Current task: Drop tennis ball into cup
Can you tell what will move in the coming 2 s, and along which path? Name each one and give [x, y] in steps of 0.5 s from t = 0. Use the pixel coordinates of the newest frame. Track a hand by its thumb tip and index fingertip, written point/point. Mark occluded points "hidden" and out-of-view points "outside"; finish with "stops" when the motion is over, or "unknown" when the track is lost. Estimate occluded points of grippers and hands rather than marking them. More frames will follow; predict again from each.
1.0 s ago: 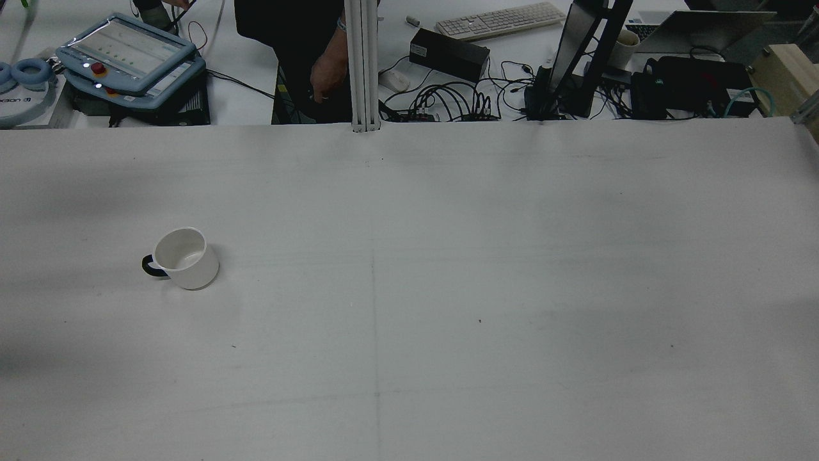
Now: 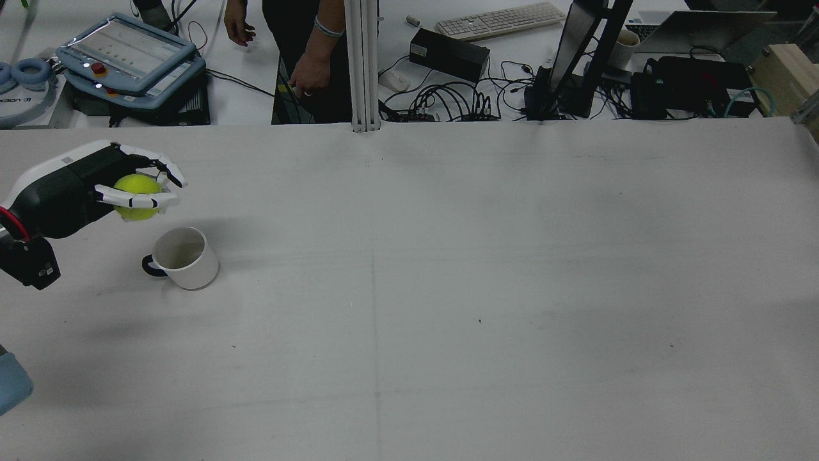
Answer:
yellow tennis ball: [137, 197] [142, 205] [147, 212] [156, 224] [177, 253]
robot hand: [178, 199]/[182, 186] [178, 206]/[187, 170] [179, 213]/[193, 153] [178, 213]/[197, 133] [173, 188]/[195, 99]
human hand on the left: [253, 28]/[252, 40] [253, 36]/[251, 47] [252, 43]/[250, 54] [252, 49]/[250, 59] [254, 51]/[252, 61]
human hand on the right: [289, 86]/[297, 97] [295, 87]/[303, 98] [300, 88]/[310, 99] stops

